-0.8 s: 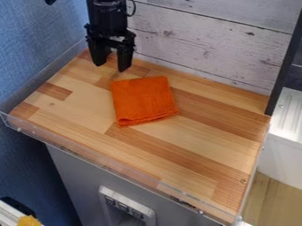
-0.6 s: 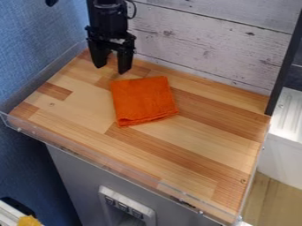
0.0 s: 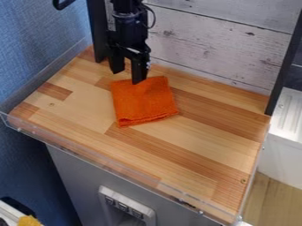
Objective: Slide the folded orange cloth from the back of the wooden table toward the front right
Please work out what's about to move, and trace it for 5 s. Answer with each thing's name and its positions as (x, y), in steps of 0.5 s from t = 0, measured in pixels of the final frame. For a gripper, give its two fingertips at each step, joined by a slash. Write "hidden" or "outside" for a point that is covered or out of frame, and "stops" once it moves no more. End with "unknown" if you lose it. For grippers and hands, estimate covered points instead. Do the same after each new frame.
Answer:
folded orange cloth: (143, 100) (143, 100) (143, 100) (143, 100) (143, 100) (143, 101) (145, 101) (157, 108) (167, 121) (174, 134) (170, 140)
black robot gripper: (118, 73)/(138, 84) (131, 78)/(149, 93) (140, 85)/(153, 96) (147, 91)/(153, 98) (148, 96)/(152, 102) (146, 102)/(149, 110) (149, 107)/(152, 111) (163, 115)/(168, 117) (176, 128)/(181, 130) (182, 139)/(190, 142) (176, 141)/(191, 145)

